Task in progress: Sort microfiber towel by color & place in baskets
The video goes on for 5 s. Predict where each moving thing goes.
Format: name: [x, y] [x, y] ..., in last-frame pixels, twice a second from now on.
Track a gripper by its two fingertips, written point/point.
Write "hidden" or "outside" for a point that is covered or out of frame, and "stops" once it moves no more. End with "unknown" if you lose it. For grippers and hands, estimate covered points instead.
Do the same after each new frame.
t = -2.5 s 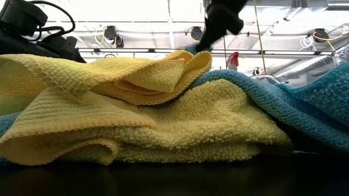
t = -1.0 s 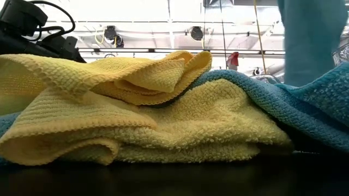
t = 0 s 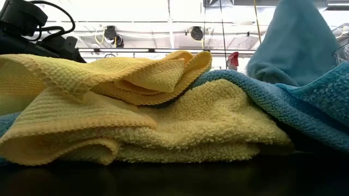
light blue towel: [294, 50] [296, 67] [301, 77] [304, 77] [305, 76] [305, 78] [305, 79] [306, 82] [308, 84] [308, 88] hidden
right gripper: [292, 0]/[296, 0] [288, 40]/[292, 41] [288, 76]/[293, 77] [287, 75]/[292, 76] [284, 69]/[289, 70] [285, 62]/[290, 62] [293, 68]/[300, 69] [293, 79]/[301, 80] [288, 86]/[293, 87] [289, 98]/[294, 99] [287, 93]/[292, 95]

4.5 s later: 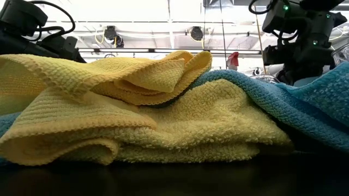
yellow towel: hidden hidden hidden hidden hidden hidden hidden hidden hidden [204, 37] [252, 5]
right gripper: [289, 98]/[294, 99] [287, 93]/[292, 95] [278, 84]/[282, 85] [238, 58]/[240, 58] [195, 61]/[199, 63] [197, 91]/[207, 94] [200, 92]/[213, 96] [204, 88]/[212, 91] [207, 84]/[210, 85] [201, 42]/[204, 44] outside

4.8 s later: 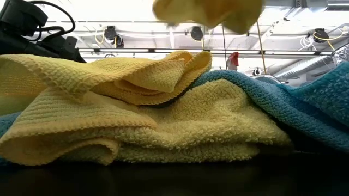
yellow towel: [210, 7] [315, 2] [342, 1] hidden hidden hidden hidden hidden hidden hidden hidden

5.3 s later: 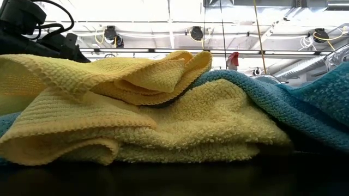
teal towel: hidden hidden hidden hidden hidden hidden hidden hidden hidden [214, 73] [226, 40]
left gripper: [99, 70]/[95, 73] [100, 69]/[96, 72] [101, 68]/[96, 72] [101, 67]/[97, 71] [107, 53]/[101, 70] [135, 56]/[123, 70] [166, 66]/[152, 76] [190, 86]/[179, 90] [194, 99]/[190, 100] [202, 65]/[199, 67] [223, 19]/[220, 19]

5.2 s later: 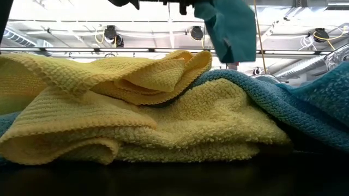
teal towel: [231, 26] [250, 36] [272, 66] [278, 81] [281, 79] [279, 83] stops
left gripper: [232, 0]/[229, 0] [252, 0]/[250, 0] [274, 51]/[262, 56] [273, 78]/[261, 79] [279, 78]/[270, 79] [278, 54]/[269, 59] [252, 48]/[245, 56] [184, 62]/[176, 67] [116, 76]/[107, 78] [60, 88]/[51, 88] [52, 93]/[46, 93]
right gripper: outside outside outside outside outside [306, 38]/[308, 40] [282, 58]/[285, 60] [274, 45]/[276, 47] [266, 32]/[268, 35] [258, 22]/[260, 25] [253, 24]/[255, 27]

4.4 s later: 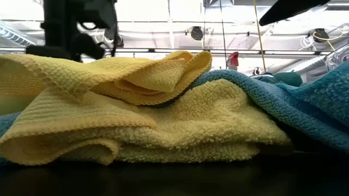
yellow towel: hidden hidden hidden [70, 63] [110, 41] [152, 26] [158, 31] [150, 32] [150, 33] [152, 34] [191, 28]
blue towel: hidden hidden hidden hidden hidden [94, 61] [108, 61] [107, 62] [107, 63] hidden hidden
left gripper: [61, 87]/[52, 87] [54, 92]/[47, 92] [54, 87]/[49, 87] [81, 53]/[78, 53] [118, 13]/[116, 13] [150, 0]/[147, 0] [154, 0]/[151, 0] outside [109, 46]/[121, 39] [87, 75]/[109, 71] [77, 93]/[98, 90]
right gripper: [259, 22]/[261, 24] [254, 23]/[256, 26] [251, 24]/[253, 26] [245, 9]/[244, 15] [217, 0]/[214, 7] [177, 8]/[169, 0] [164, 12]/[157, 0] [155, 4]/[151, 0] [154, 1]/[151, 0] [154, 2]/[151, 0] [201, 0]/[198, 0]

